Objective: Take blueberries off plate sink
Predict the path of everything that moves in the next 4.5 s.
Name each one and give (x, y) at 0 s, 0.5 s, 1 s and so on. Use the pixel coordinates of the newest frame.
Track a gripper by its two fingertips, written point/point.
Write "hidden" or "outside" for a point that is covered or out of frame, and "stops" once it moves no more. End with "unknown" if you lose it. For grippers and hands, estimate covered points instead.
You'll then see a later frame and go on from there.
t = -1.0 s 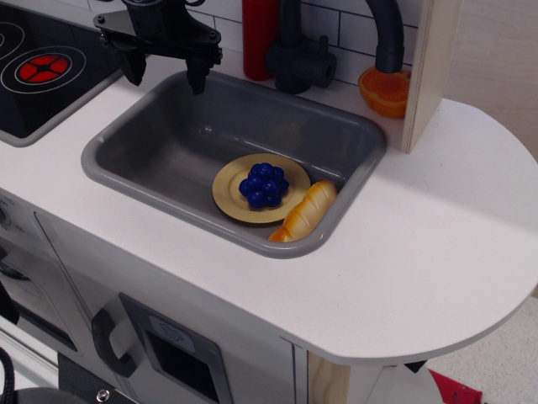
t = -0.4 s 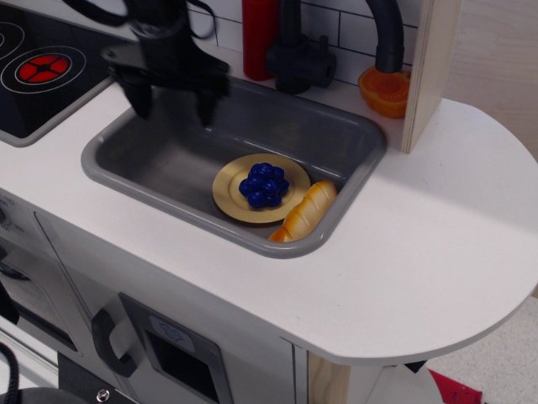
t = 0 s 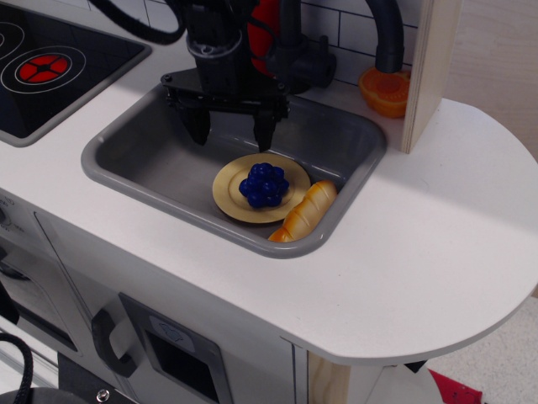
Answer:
blue toy blueberry cluster: (264, 185) (264, 185) (264, 185) (265, 183) (268, 175) (245, 154) (186, 139) (165, 163) (177, 178) (177, 178)
black robot gripper: (201, 144)/(264, 151) (235, 159)/(297, 168) (228, 177)/(291, 186) (231, 188)/(288, 196) (246, 183)/(289, 188) (224, 163)/(266, 167) (164, 148)/(206, 149) (143, 171)/(186, 172) (150, 172)/(202, 175) (143, 153)/(205, 155)

